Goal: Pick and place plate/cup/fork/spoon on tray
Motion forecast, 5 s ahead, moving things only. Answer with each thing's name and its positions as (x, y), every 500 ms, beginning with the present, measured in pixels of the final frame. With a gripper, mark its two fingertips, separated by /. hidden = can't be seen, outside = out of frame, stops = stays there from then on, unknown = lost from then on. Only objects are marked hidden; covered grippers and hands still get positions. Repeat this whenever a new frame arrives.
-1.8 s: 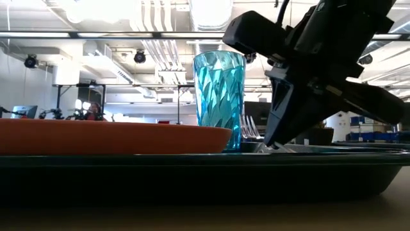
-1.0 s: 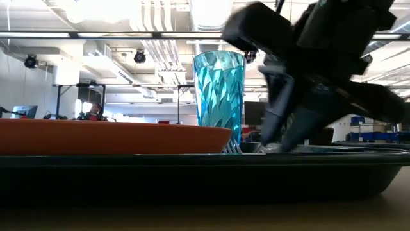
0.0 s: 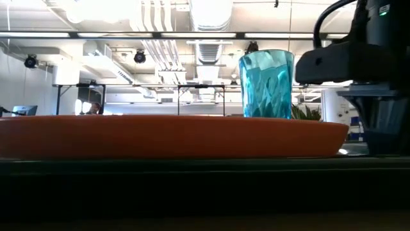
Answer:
black tray: (205, 184) (210, 185) (211, 186) (211, 186) (209, 185) (204, 181) (200, 173) (199, 170) stops
orange plate: (168, 138) (193, 138) (204, 138) (204, 138) (195, 138) (179, 138) (165, 138) (164, 138) (167, 138) stops
blue textured cup: (266, 102) (273, 102) (275, 103) (275, 103) (273, 103) (269, 103) (267, 104) (269, 104) (272, 104) stops
metal spoon: hidden (20, 151) (20, 151) (20, 151) (15, 150) (11, 149) (21, 148) hidden hidden hidden hidden
robot's left gripper: outside outside outside (76, 67)/(76, 67) (69, 136)/(69, 136) (74, 157)/(74, 157) (88, 155)/(88, 155) (96, 154)/(96, 154) (101, 152)/(101, 152) (112, 135)/(112, 135) (117, 71)/(117, 71)
robot's right gripper: (393, 154)/(400, 154) outside outside outside outside outside outside outside outside outside outside

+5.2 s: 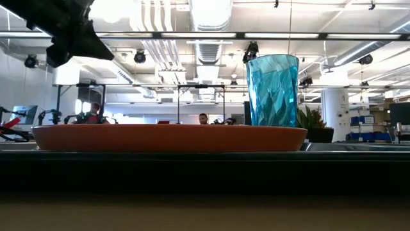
black tray: (200, 169) (200, 169) (192, 166) (184, 162) (183, 161) (183, 161) (183, 161) (191, 161) (207, 160) (221, 160) (221, 160)
orange plate: (169, 138) (169, 138) (159, 139) (165, 139) (167, 139) (167, 139) (167, 139) (177, 139) (202, 139) (227, 139) (227, 139)
blue textured cup: (273, 104) (273, 104) (259, 106) (249, 108) (245, 109) (245, 109) (245, 109) (251, 109) (272, 109) (294, 108) (294, 108)
metal spoon: hidden hidden (35, 146) (49, 144) (51, 144) (51, 144) (51, 144) (61, 144) (87, 144) (110, 144) (110, 144)
robot's left gripper: (114, 58)/(114, 58) (108, 65)/(108, 65) (106, 75)/(106, 75) (106, 73)/(106, 73) (67, 90)/(67, 90) (35, 114)/(35, 114) (20, 139)/(20, 139) (43, 154)/(43, 154) (94, 150)/(94, 150) (93, 148)/(93, 148) (109, 114)/(109, 114)
robot's right gripper: outside outside outside (387, 156)/(387, 156) (321, 5)/(321, 5) outside outside outside outside outside outside

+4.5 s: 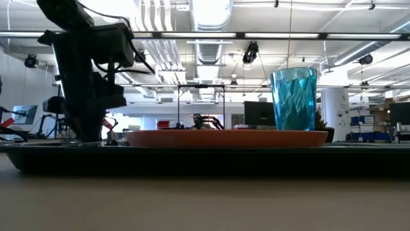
black tray: (221, 160) (221, 160) (221, 160) (221, 160) (221, 160) (221, 160) (221, 160) (223, 160) (229, 159) (235, 159) (236, 159)
orange plate: (227, 139) (227, 139) (227, 139) (227, 139) (227, 139) (227, 139) (227, 139) (228, 139) (232, 139) (237, 139) (238, 139)
blue textured cup: (294, 108) (294, 108) (294, 108) (294, 108) (294, 108) (294, 108) (294, 108) (295, 108) (299, 108) (303, 108) (304, 108)
metal spoon: (110, 144) (110, 144) (110, 144) (111, 144) (111, 144) (110, 144) (110, 144) (112, 144) (118, 143) (124, 143) (123, 143)
robot's left gripper: (93, 149)/(93, 149) (108, 117)/(108, 117) (111, 99)/(111, 99) (105, 133)/(105, 133) (117, 140)/(117, 140) (78, 134)/(78, 134) (86, 138)/(86, 138) (79, 156)/(79, 156) (96, 156)/(96, 156) (104, 155)/(104, 155) (78, 156)/(78, 156)
robot's right gripper: outside outside (357, 16)/(357, 16) outside outside outside outside outside outside outside outside

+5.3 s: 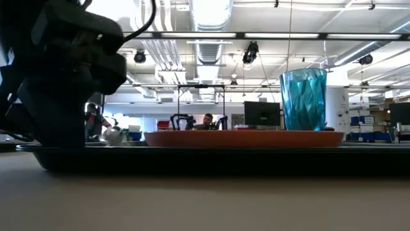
orange plate: (243, 139) (256, 139) stops
robot's left gripper: (72, 167)/(72, 167) (72, 160)/(72, 160) (81, 95)/(81, 95) (77, 115)/(77, 115) (89, 87)/(89, 87) (80, 91)/(80, 91) (81, 79)/(81, 79) (78, 62)/(78, 62) (69, 84)/(69, 84) (81, 70)/(81, 70) (79, 76)/(79, 76)

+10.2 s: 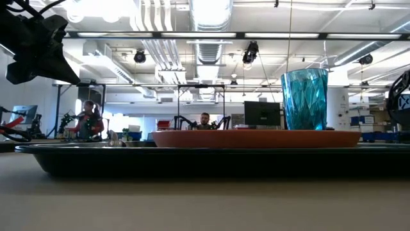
robot's left gripper: (79, 83)/(79, 83) (79, 83)/(79, 83) (79, 83)/(79, 83) (79, 83)/(79, 83) (80, 81)/(80, 81) (82, 35)/(82, 35) (63, 17)/(63, 17) (69, 35)/(69, 35) (77, 40)/(77, 40) (87, 54)/(87, 54) (94, 61)/(94, 61)

